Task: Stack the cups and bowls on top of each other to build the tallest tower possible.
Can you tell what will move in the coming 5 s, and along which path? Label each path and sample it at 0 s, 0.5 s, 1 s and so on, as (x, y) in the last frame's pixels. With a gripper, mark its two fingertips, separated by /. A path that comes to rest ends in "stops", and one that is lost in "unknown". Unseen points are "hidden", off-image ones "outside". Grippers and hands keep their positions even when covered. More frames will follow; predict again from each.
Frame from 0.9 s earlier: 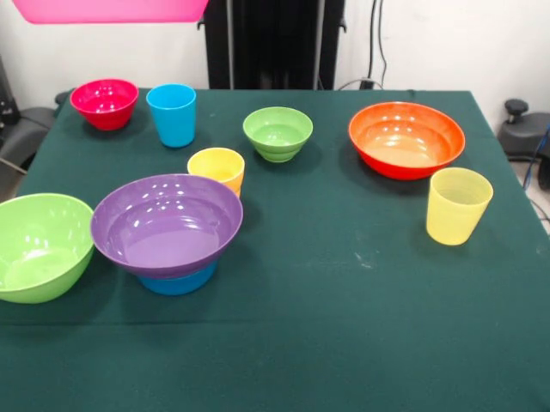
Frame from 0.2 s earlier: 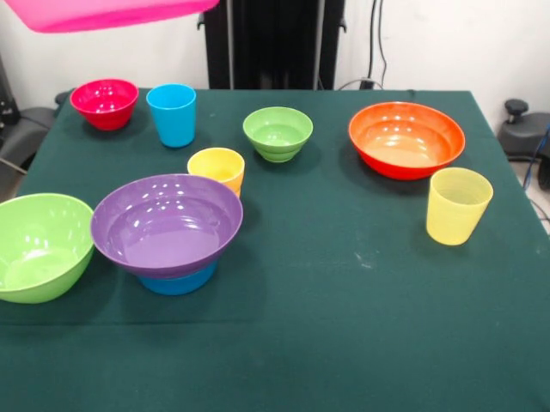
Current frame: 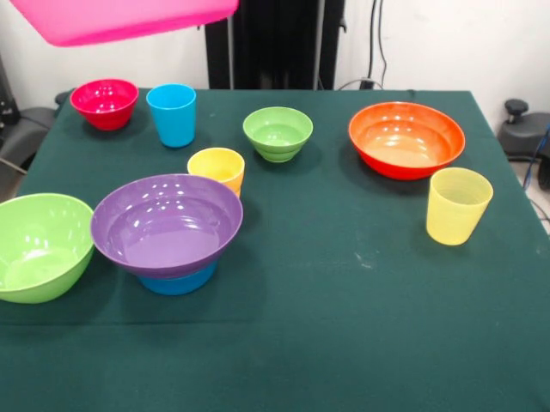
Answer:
large pink bowl: (124, 12) (164, 43) (183, 130) (171, 165) (172, 173) (176, 169) (170, 178) (156, 185) (153, 186) (154, 193) (156, 203)
gripper: outside outside (241, 110)/(241, 110) (229, 177)/(229, 177) (230, 185)/(230, 185) (235, 183)/(235, 183) (230, 197)/(230, 197) (213, 211)/(213, 211) (210, 215)/(210, 215) (209, 224)/(209, 224) (207, 238)/(207, 238)

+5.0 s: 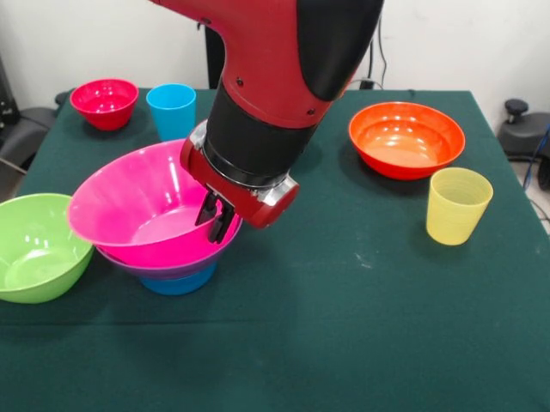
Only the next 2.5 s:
gripper: (207, 240)/(207, 240) (208, 241)/(208, 241) (208, 241)/(208, 241) (210, 243)/(206, 240) (223, 254)/(195, 229) (229, 254)/(200, 229)

